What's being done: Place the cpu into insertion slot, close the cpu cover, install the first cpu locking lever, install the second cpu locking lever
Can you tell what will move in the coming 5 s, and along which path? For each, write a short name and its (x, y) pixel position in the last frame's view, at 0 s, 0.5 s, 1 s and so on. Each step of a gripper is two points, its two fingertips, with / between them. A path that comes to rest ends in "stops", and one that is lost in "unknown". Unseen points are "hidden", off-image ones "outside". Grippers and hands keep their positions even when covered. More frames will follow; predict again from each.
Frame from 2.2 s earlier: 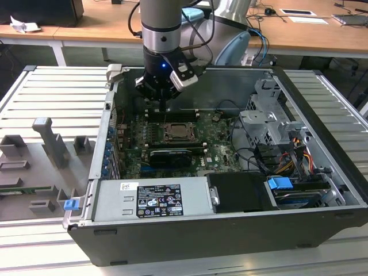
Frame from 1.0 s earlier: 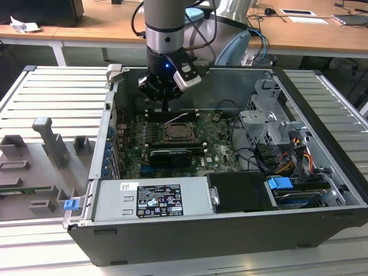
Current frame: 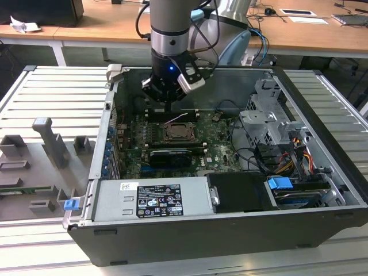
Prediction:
gripper: (168, 114)/(167, 114) (168, 113)/(168, 113) (170, 115)/(170, 115) (171, 117)/(171, 117) (171, 117)/(171, 117) (171, 117)/(171, 117) (171, 117)/(171, 117) (172, 118)/(172, 118) (173, 119)/(173, 119) (175, 119)/(175, 119) (176, 119)/(176, 119)

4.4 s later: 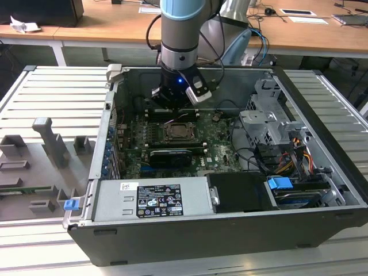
gripper: (175, 119)/(174, 119) (176, 119)/(176, 119) (179, 120)/(178, 120) (181, 120)/(181, 121) (183, 121)/(183, 121) stops

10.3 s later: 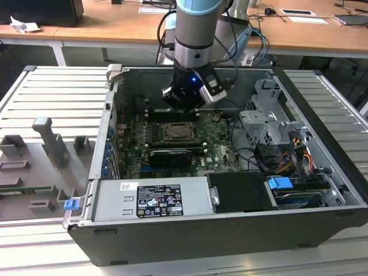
gripper: (185, 120)/(185, 120) (185, 123)/(185, 123) (186, 124)/(185, 124) (186, 126)/(186, 126) (186, 127)/(186, 127) (186, 129)/(186, 129) (187, 133)/(187, 133) (187, 135)/(187, 135) (187, 137)/(187, 137) (187, 138)/(186, 138) (178, 139)/(178, 139)

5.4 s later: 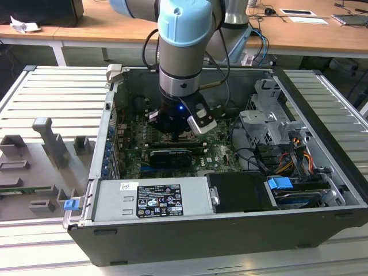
gripper: (175, 142)/(175, 142) (172, 142)/(172, 142) (169, 141)/(168, 141) (167, 141)/(166, 141) (165, 142)/(165, 142) (165, 142)/(165, 142) (165, 143)/(164, 143) (164, 143)/(164, 143) (164, 143)/(163, 143) (164, 141)/(163, 141) (164, 140)/(163, 140)

